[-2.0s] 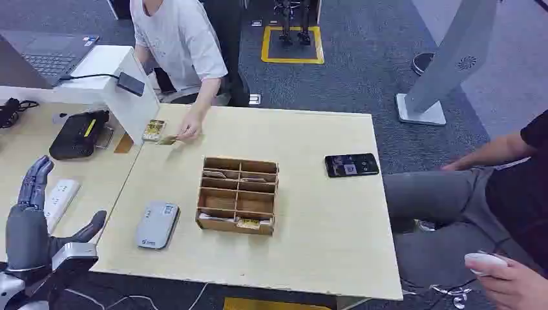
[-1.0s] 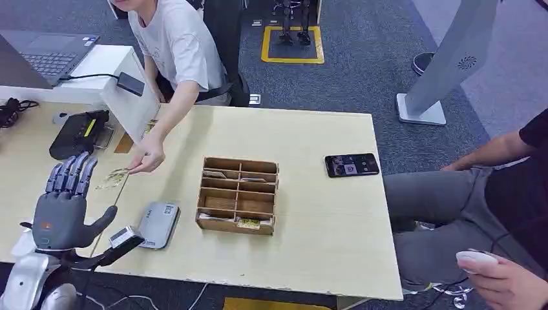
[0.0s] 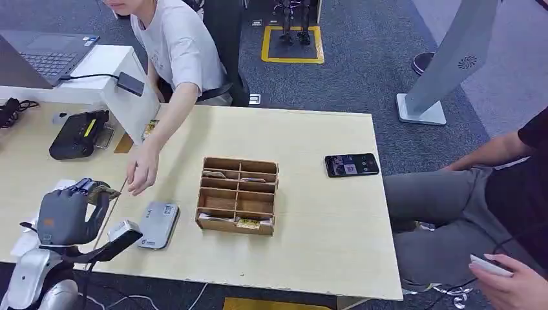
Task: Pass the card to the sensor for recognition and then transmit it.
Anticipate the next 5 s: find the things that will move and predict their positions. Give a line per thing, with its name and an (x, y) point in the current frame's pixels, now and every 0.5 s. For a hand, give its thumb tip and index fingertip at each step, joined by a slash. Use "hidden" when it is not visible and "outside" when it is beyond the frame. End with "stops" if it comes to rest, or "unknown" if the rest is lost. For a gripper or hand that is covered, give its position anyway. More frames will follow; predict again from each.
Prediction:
yellow printed card: (103, 192) (120, 204) (137, 216) (135, 217) (134, 217) (140, 212) (141, 220) (140, 230) stops
robot hand: (104, 194)/(108, 188) (116, 206)/(117, 196) (128, 218)/(126, 205) (128, 219)/(124, 207) (129, 218)/(123, 207) (135, 210)/(126, 204) (136, 217)/(128, 211) (135, 228)/(129, 220) stops
right-side hand of person in white: (129, 182)/(129, 190) (146, 151)/(142, 161) (163, 120)/(155, 133) stops
left-side hand of person in white: outside outside (166, 99)/(162, 104) (168, 99)/(164, 104) (170, 98)/(166, 104) (171, 98)/(166, 104) (171, 98)/(166, 103) (171, 98)/(165, 103) (168, 74)/(162, 77) (163, 35)/(158, 35) (157, 13)/(152, 11)
right-side hand of person in black: (486, 256)/(469, 266) (471, 264)/(454, 276) (456, 272)/(439, 286) (446, 263)/(430, 276) (436, 254)/(421, 265) (430, 246)/(416, 256) (425, 249)/(412, 260) (421, 255)/(408, 266) (419, 259)/(407, 270) stops

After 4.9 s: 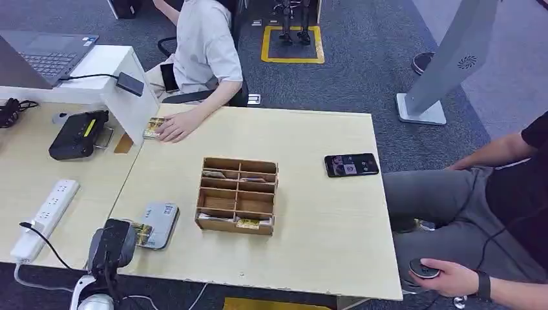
yellow printed card: (135, 232) (139, 229) (134, 239) (137, 237) (139, 229) (130, 210) (103, 184) (76, 158) (74, 148) (95, 138) (153, 127)
robot hand: (131, 231)/(126, 224) (134, 228)/(128, 221) (132, 237)/(126, 229) (133, 235)/(127, 227) (136, 228)/(125, 220) (127, 208)/(112, 201) (100, 182)/(91, 174) (73, 157)/(69, 147) (76, 148)/(72, 137) (94, 147)/(83, 126) (122, 169)/(81, 116)
right-side hand of person in white: (164, 117)/(156, 130) (164, 117)/(156, 130) (164, 116)/(156, 130) (163, 116)/(155, 131) (163, 116)/(155, 131) (157, 114)/(151, 131) (140, 112)/(138, 130) (122, 109)/(125, 129) (105, 127)/(103, 142) (110, 134)/(106, 144) (161, 121)/(159, 127)
left-side hand of person in white: (159, 4)/(154, 1) (147, 46)/(141, 51) (163, 90)/(158, 98) (164, 93)/(159, 100) (165, 94)/(160, 101) (164, 92)/(159, 99) (159, 85)/(155, 92) (155, 78)/(151, 86) stops
right-side hand of person in black: (421, 261)/(409, 272) (419, 261)/(407, 273) (417, 262)/(407, 275) (441, 240)/(423, 250) (471, 212)/(447, 220) (485, 187)/(457, 192) (464, 180)/(434, 181) (443, 172)/(411, 170) (440, 172)/(408, 171) (455, 173)/(423, 173) (512, 166)/(485, 160)

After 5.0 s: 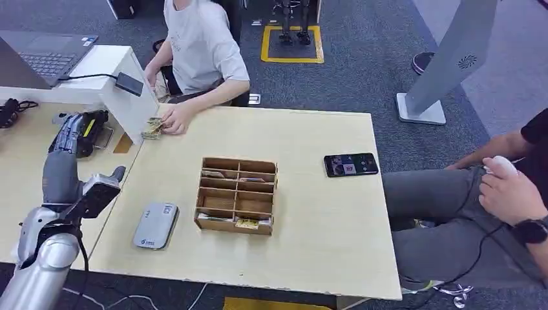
robot hand: (122, 169)/(81, 116) (128, 173)/(90, 119) (194, 239)/(204, 194) (211, 258)/(233, 220) (214, 252)/(235, 212) (212, 248)/(231, 205) (210, 246)/(227, 201) (208, 243)/(224, 198) (205, 239)/(219, 194) (203, 237)/(214, 191) (205, 239)/(215, 191)
right-side hand of person in white: (161, 121)/(159, 127) (154, 116)/(155, 128) (147, 49)/(143, 55) (161, 67)/(154, 75) (182, 85)/(176, 91) (194, 88)/(193, 94) (201, 85)/(204, 92) (195, 76)/(200, 83) (191, 72)/(197, 82) (188, 77)/(196, 88) (187, 81)/(191, 89)
left-side hand of person in white: (155, 80)/(152, 87) (170, 83)/(164, 93) (150, 61)/(149, 71) (161, 69)/(154, 78) (180, 58)/(177, 66) (182, 54)/(182, 63) (180, 55)/(182, 64) (174, 58)/(178, 65) (171, 62)/(177, 67) (173, 67)/(178, 72) (172, 72)/(177, 77)
right-side hand of person in black: (512, 166)/(485, 160) (524, 163)/(501, 160) (501, 169)/(479, 169) (475, 175)/(452, 175) (463, 180)/(441, 180) (459, 185)/(436, 185) (454, 189)/(431, 188) (448, 192)/(425, 192) stops

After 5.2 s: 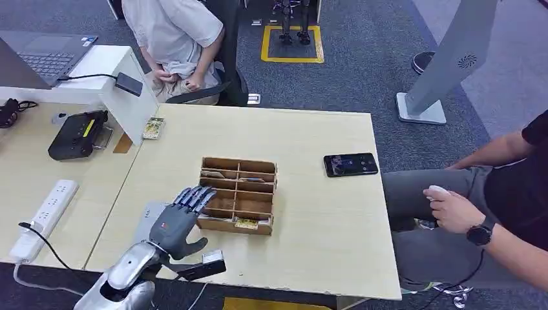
yellow printed card: (216, 218) (216, 218) (215, 219) (212, 222) (210, 221) (179, 188) (127, 133) (116, 125) (104, 135) (108, 140) (126, 135)
robot hand: (205, 240)/(215, 192) (209, 241)/(218, 192) (210, 238)/(217, 197) (206, 225)/(212, 216) (204, 225)/(211, 216) (170, 182)/(180, 176) (113, 110)/(128, 110) (100, 105)/(112, 101) (99, 128)/(103, 115) (103, 133)/(105, 120) (104, 144)/(95, 116)
right-side hand of person in white: (186, 83)/(189, 89) (194, 83)/(196, 90) (200, 84)/(202, 92) (209, 90)/(211, 98) (207, 99)/(209, 105) (184, 80)/(183, 85) (147, 47)/(141, 51) (152, 99)/(148, 112) (116, 133)/(106, 149) (117, 144)/(108, 154) (132, 135)/(129, 145)
left-side hand of person in white: (171, 74)/(176, 80) (173, 81)/(177, 87) (180, 82)/(182, 90) (190, 86)/(187, 94) (189, 87)/(187, 95) (173, 80)/(171, 89) (151, 69)/(146, 79) (152, 78)/(148, 85) stops
right-side hand of person in black: (449, 192)/(424, 192) (447, 195)/(424, 195) (449, 197)/(426, 199) (466, 189)/(441, 190) outside outside (546, 158)/(526, 177) (482, 210)/(449, 217) (479, 220)/(443, 228) (484, 244)/(466, 257) (488, 281)/(497, 306)

